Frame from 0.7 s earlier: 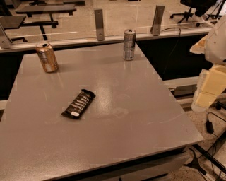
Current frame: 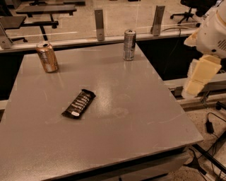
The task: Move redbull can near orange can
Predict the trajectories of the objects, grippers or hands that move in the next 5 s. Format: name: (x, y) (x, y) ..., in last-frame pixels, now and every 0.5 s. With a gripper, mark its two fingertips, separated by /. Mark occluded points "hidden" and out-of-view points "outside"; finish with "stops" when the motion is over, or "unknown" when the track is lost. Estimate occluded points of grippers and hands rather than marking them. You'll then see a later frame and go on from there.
silver redbull can: (129, 45) (129, 45) (129, 45) (129, 45) (129, 45) (129, 45) (129, 45) (128, 45) (124, 44) (112, 39) (100, 41)
robot gripper with yellow fingers: (187, 95)/(186, 42) (166, 76)/(175, 33) (150, 64)/(164, 29) (136, 56)/(153, 27) (129, 49)/(147, 25) (124, 47)/(141, 26) (122, 46)/(134, 32) (122, 44)/(128, 37) (120, 42)/(125, 36) (107, 38)/(112, 33) (95, 41)/(100, 34)

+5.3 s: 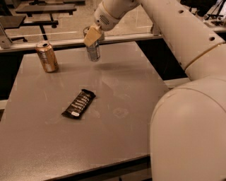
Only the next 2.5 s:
silver redbull can: (92, 44) (79, 47) (67, 50) (59, 53) (60, 55) (60, 57)
robot gripper with yellow fingers: (87, 44)/(92, 37) (74, 47)/(79, 40) (62, 50)/(67, 43) (54, 52)/(59, 45) (54, 55)/(59, 47) (54, 57)/(60, 49)

